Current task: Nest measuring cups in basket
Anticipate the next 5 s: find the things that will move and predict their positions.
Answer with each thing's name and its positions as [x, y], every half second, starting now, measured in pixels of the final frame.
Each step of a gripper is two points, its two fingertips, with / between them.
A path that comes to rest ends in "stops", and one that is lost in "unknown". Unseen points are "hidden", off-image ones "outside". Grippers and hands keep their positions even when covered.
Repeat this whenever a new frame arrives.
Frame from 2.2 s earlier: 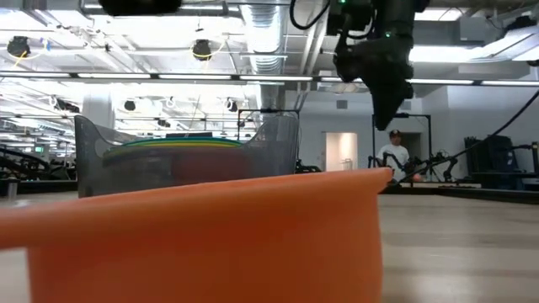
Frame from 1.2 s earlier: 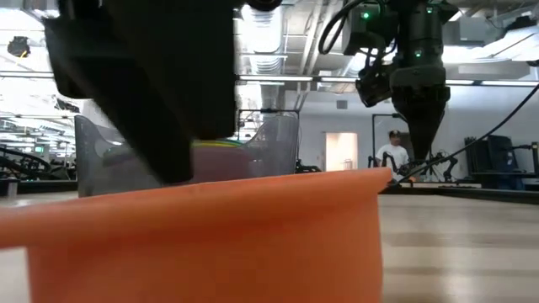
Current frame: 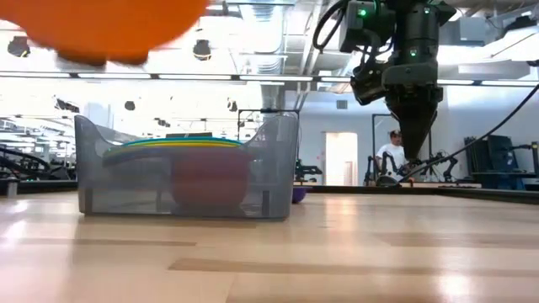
orange measuring cup: [101, 17] [139, 36] [158, 68] [177, 100] [195, 131] [194, 139] [193, 146] [192, 151] stops
purple measuring cup: [285, 193] [285, 193] [285, 193] [285, 193] [285, 193] [285, 193] [285, 193] [285, 193] [283, 193] [275, 193] [271, 192]
robot's left gripper: [85, 76]/[85, 75] [151, 54]/[151, 54] [215, 95]/[215, 95] [205, 128]/[205, 128] [207, 128]/[210, 128] [169, 110]/[174, 112] [139, 72]/[140, 72] [86, 83]/[86, 83] [76, 80]/[77, 80] stops
robot's right gripper: [410, 160]/[410, 161] [387, 156]/[389, 158] [396, 160]/[400, 161] [396, 161]/[400, 161] [396, 161]/[400, 161] [386, 160]/[390, 160] [278, 118]/[282, 123] [248, 151]/[257, 161] [272, 174]/[293, 186] [285, 189]/[305, 198] [268, 179]/[288, 191]

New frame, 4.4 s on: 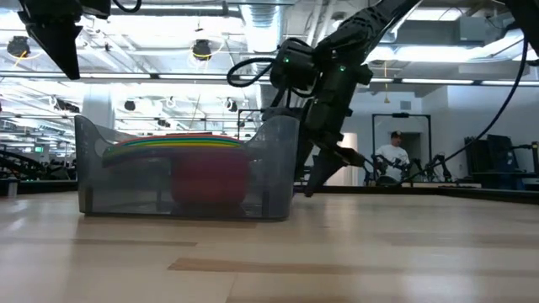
purple measuring cup: [276, 193] [272, 192] [269, 192] hidden hidden hidden hidden hidden [200, 102] [201, 101] [194, 114]
robot's left gripper: [77, 80]/[77, 80] [77, 80]/[77, 80] [77, 79]/[78, 79] [78, 79]/[79, 79] [78, 79]/[79, 79] [79, 79]/[79, 79] [78, 79]/[79, 79] [79, 79]/[80, 79] [81, 79]/[82, 79] [86, 78]/[88, 77] [87, 78]/[89, 77]
robot's right gripper: [285, 188]/[305, 196] [269, 180]/[289, 192] [269, 185]/[290, 196] [266, 184]/[286, 194] [265, 184]/[286, 194] [258, 196]/[278, 206] [269, 203]/[275, 206] [239, 163]/[240, 164] [215, 111]/[215, 112] [214, 109]/[214, 112] [210, 107]/[211, 113]

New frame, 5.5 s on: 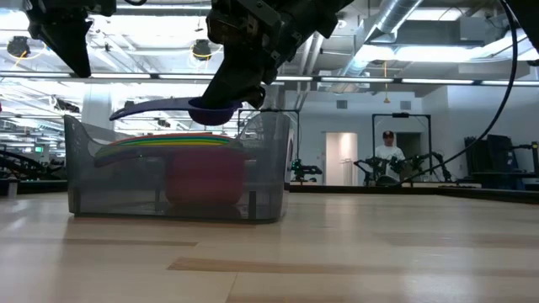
purple measuring cup: [189, 110] [186, 122] [184, 134] [182, 143] stops
robot's left gripper: [87, 78]/[89, 77] [87, 78]/[89, 77] [87, 78]/[88, 77] [82, 79]/[83, 78] [82, 79]/[83, 78] [82, 79]/[83, 78] [82, 79]/[83, 78] [82, 79]/[83, 78] [82, 79]/[83, 78] [77, 82]/[77, 81] [145, 19]/[142, 14]
robot's right gripper: [203, 103]/[205, 109] [201, 100]/[204, 110] [187, 75]/[196, 93] outside/[210, 25] outside [475, 4]/[446, 27] [522, 16]/[483, 39] [524, 19]/[489, 37] [510, 28]/[479, 42] stops

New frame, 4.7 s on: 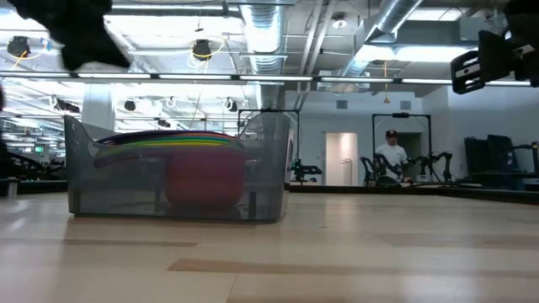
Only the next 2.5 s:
robot's left gripper: [123, 77]/[124, 74] [138, 36]/[135, 31] [130, 61]/[126, 56] stops

